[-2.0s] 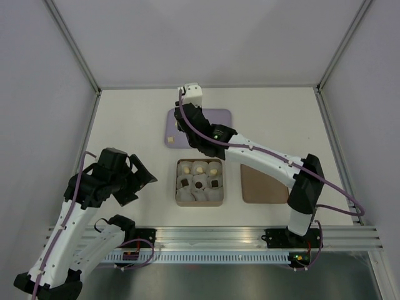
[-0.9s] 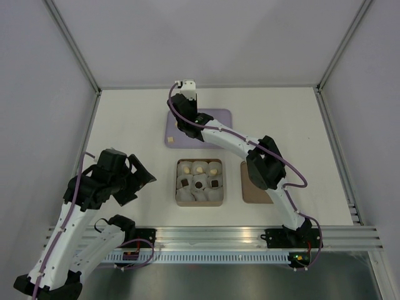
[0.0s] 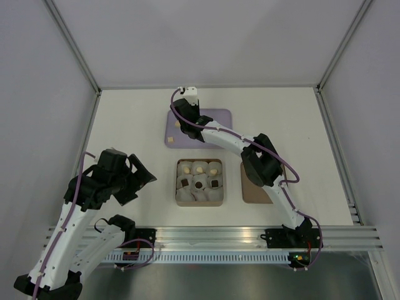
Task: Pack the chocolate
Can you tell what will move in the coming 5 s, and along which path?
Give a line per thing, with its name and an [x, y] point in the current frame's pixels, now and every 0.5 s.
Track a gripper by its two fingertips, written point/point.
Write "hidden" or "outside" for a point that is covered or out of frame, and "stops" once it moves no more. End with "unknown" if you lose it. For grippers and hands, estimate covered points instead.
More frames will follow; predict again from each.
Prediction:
robot's right gripper: [188, 113]/[194, 112] [187, 113]/[193, 113] [188, 113]/[192, 113] [194, 116]/[197, 116] [202, 116]/[206, 116] [200, 141]/[204, 141] [205, 173]/[210, 172] [209, 177]/[213, 176] [208, 177]/[212, 176] [207, 180]/[212, 178] [207, 181]/[211, 179]

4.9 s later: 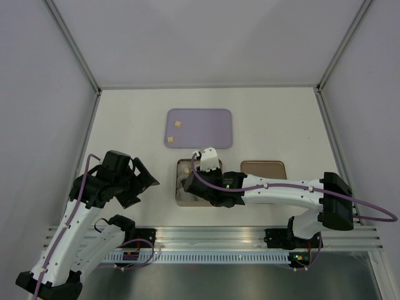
robot's right gripper: [207, 181]/[211, 180] [208, 176]/[212, 174] [208, 177]/[212, 176] [208, 178]/[212, 177] [207, 178]/[212, 177] [207, 178]/[213, 176] [207, 172]/[212, 171] [188, 132]/[194, 131] [172, 109]/[177, 108] [171, 103]/[176, 103] [170, 105]/[176, 104]

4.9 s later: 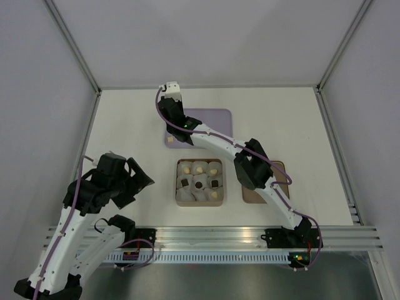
robot's right gripper: [171, 105]/[176, 104] [172, 109]/[177, 108] [172, 109]/[177, 108] [173, 110]/[178, 109] [174, 110]/[178, 110] [174, 111]/[178, 110] [179, 112]/[182, 112] [186, 109]/[190, 108] [194, 144]/[198, 142] [196, 170]/[200, 169] [197, 178]/[201, 176]

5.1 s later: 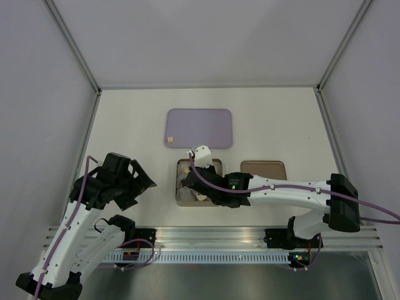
robot's right gripper: [196, 179]/[200, 177] [194, 181]/[198, 180] [194, 182]/[198, 181] [195, 182]/[198, 180] [192, 178]/[195, 177] [193, 175]/[196, 173] [194, 178]/[198, 176] [193, 177]/[197, 175] [192, 177]/[197, 175] [190, 167]/[195, 165] [168, 128]/[174, 127]

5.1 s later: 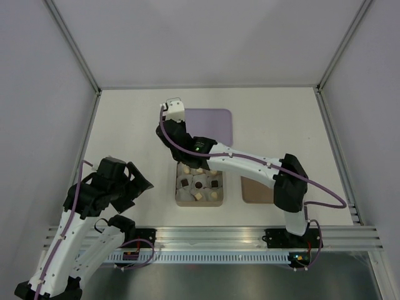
robot's right gripper: [167, 127]/[172, 126] [164, 122]/[169, 121] [163, 120]/[168, 119] [163, 121]/[169, 119] [164, 124]/[169, 122] [165, 125]/[170, 124] [166, 125]/[171, 124] [166, 123]/[171, 122] [162, 119]/[167, 118] [163, 119]/[166, 118] [168, 116]/[169, 116]

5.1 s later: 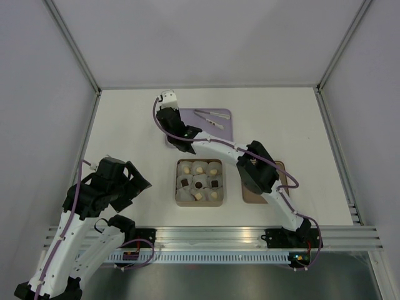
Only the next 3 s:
white chocolate piece: hidden [170, 141] [170, 140] [174, 116] stops
purple tray: [199, 128] [199, 128] [199, 128] [202, 117] stops
small metal tongs with white tips: [212, 118] [212, 118] [212, 117] [225, 114] [267, 121] [271, 133] [265, 139]
robot's left gripper: [132, 201]/[149, 184] [134, 200]/[151, 183] [136, 197]/[154, 180] [137, 197]/[153, 180] [137, 193]/[153, 175] [135, 190]/[151, 171] [135, 185]/[150, 165]
robot's right gripper: [168, 114]/[170, 114] [186, 105]/[200, 102] [210, 126]/[220, 123] [220, 120]/[220, 120] [260, 122]/[260, 122] [251, 125]/[260, 130] [274, 131]/[294, 137]

